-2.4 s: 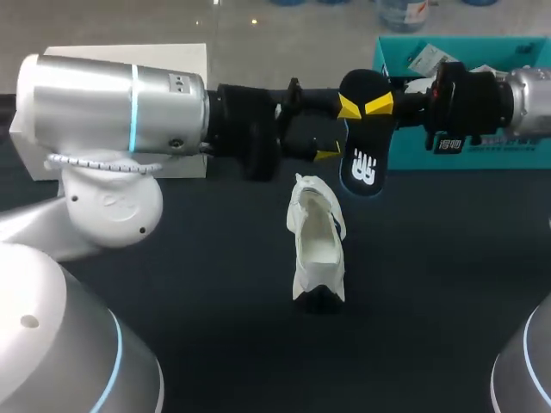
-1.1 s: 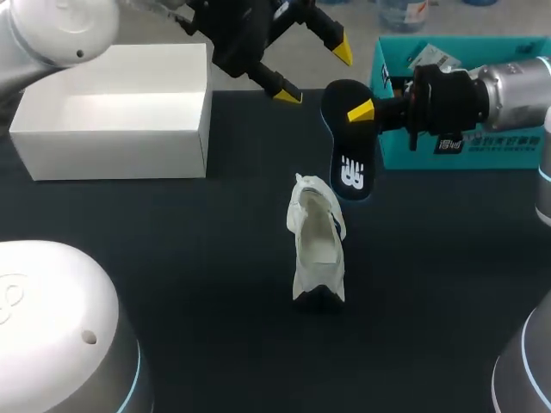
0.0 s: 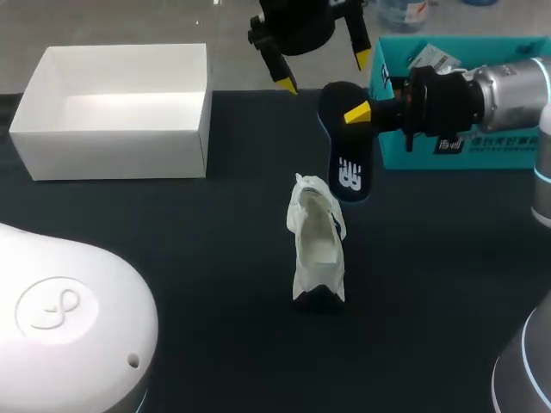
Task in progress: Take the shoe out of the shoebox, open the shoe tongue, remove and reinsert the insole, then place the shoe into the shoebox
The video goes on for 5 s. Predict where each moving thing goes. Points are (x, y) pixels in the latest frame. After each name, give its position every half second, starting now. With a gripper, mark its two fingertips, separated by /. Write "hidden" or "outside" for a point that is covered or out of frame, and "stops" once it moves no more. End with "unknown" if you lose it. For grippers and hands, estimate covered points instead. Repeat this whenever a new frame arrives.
black insole with white logo: (347, 140) (346, 141) (344, 142) (343, 143) (343, 143) (343, 142) (341, 141) (340, 138) (350, 121) stops
robot's left gripper: (358, 67)/(299, 88) (367, 74)/(307, 90) (366, 78)/(305, 91) (372, 86)/(311, 94) (374, 84)/(313, 91) (365, 77)/(306, 88) (333, 77)/(285, 88) (334, 78)/(288, 101) (325, 62)/(290, 106) (333, 73)/(314, 120) (327, 73)/(319, 117)
robot's right gripper: (345, 121)/(345, 124) (343, 121)/(343, 123) (343, 120)/(343, 123) (342, 123)/(342, 126) (342, 123)/(342, 125) (341, 123)/(341, 125) (339, 122)/(339, 124) (337, 120)/(338, 123) (350, 102)/(350, 104) stops

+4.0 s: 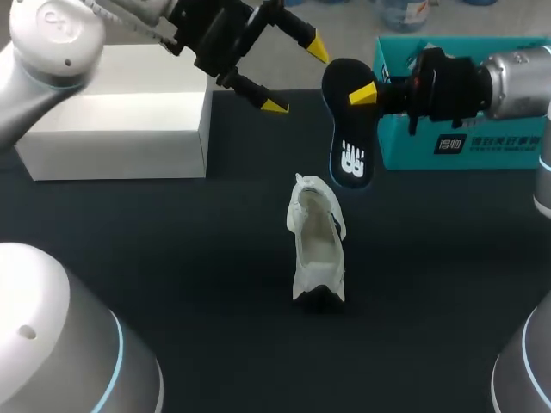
black insole with white logo: (350, 121) (349, 122) (347, 123) (346, 123) (345, 121) (345, 120) (343, 125) (336, 128) (331, 129) (329, 130) (326, 129)
robot's left gripper: (325, 62)/(290, 106) (333, 73)/(314, 120) (327, 73)/(319, 117) (333, 90)/(333, 104) (341, 98)/(340, 101) (338, 98)/(338, 101) (338, 101)/(337, 104) (328, 105)/(328, 108) (323, 107)/(323, 110) (323, 109)/(322, 112) (318, 107)/(318, 111)
robot's right gripper: (350, 102)/(350, 104) (345, 99)/(345, 102) (348, 102)/(348, 104) (344, 102)/(344, 104) (344, 100)/(344, 103) (343, 101)/(343, 103) (346, 99)/(345, 115) (379, 113)/(379, 154) (416, 134)/(431, 174) (416, 156)/(438, 191) (432, 175)/(457, 209)

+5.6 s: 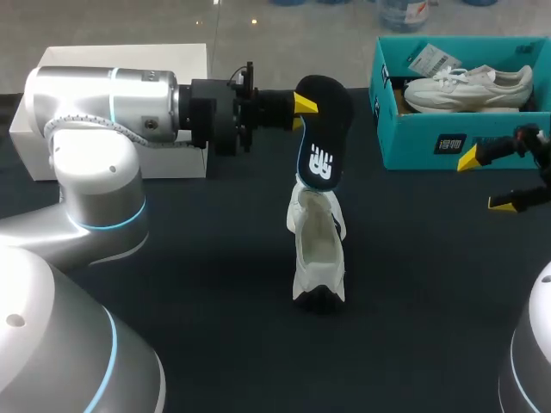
black insole with white logo: (324, 132) (326, 132) (327, 133) (322, 151) (319, 189) (317, 232) (321, 249) (322, 244) (318, 241) (316, 238) (313, 239)
robot's left gripper: (316, 110)/(316, 113) (318, 111)/(318, 114) (320, 111)/(319, 115) (318, 126)/(317, 130) (285, 170)/(284, 174) (295, 225)/(294, 229) (310, 241)/(309, 244) (311, 236)/(311, 239) (306, 234)/(305, 237) (308, 227)/(308, 231) (297, 234)/(296, 238)

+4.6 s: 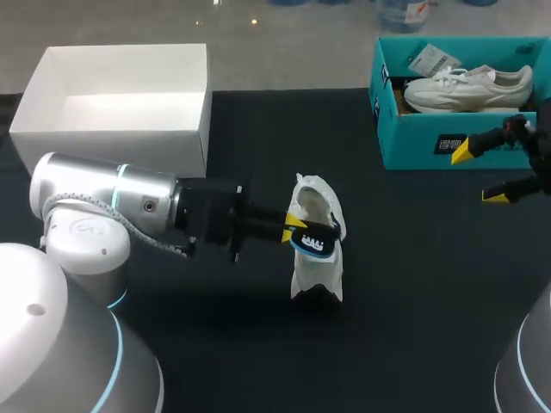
black insole with white logo: (315, 237) (313, 240) (311, 242) (327, 243) (343, 244) (347, 246) (345, 247) (337, 246) (329, 252) (327, 249) (324, 247)
robot's left gripper: (305, 228)/(305, 232) (297, 236)/(296, 239) (298, 232)/(298, 235) (309, 225)/(308, 229) (334, 234)/(333, 238) (339, 237)/(338, 240) (337, 235)/(336, 238) (325, 238)/(324, 241) (320, 248)/(319, 251) (314, 249)/(314, 252) (318, 241)/(317, 244)

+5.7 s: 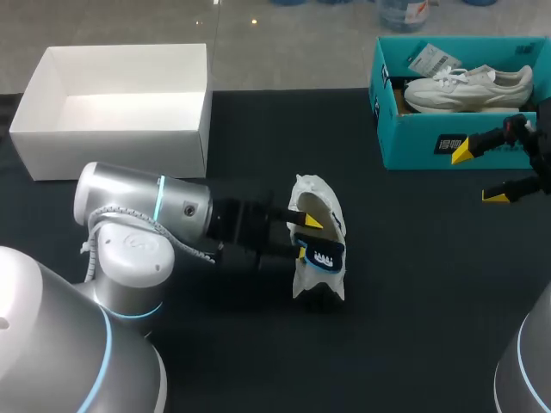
black insole with white logo: (320, 248) (320, 245) (320, 245) (320, 240) (319, 237) (318, 237) (320, 234) stops
robot's left gripper: (321, 231)/(317, 250) (320, 235)/(317, 250) (314, 245)/(313, 247) (314, 239)/(313, 242) (320, 231)/(318, 248) (314, 246)/(314, 249) (318, 240)/(317, 242) (326, 232)/(324, 245) (317, 249)/(316, 252) (321, 242)/(320, 245) (325, 243)/(325, 246)

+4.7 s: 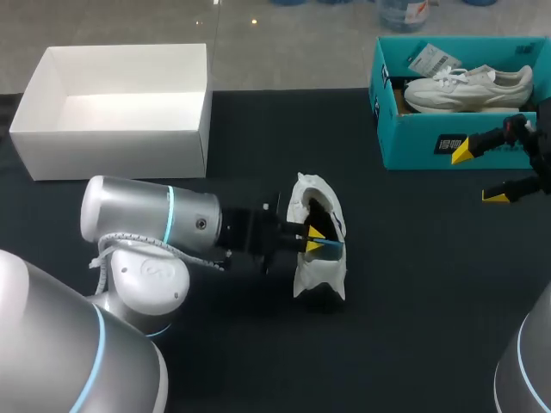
robot's left gripper: (323, 240)/(322, 243) (326, 236)/(325, 243) (316, 245)/(316, 249) (319, 242)/(317, 254) (317, 253)/(317, 255) (323, 252)/(322, 258) (323, 236)/(318, 259) (319, 251)/(319, 253) (320, 243)/(318, 254) (324, 224)/(313, 253) (316, 223)/(315, 224)

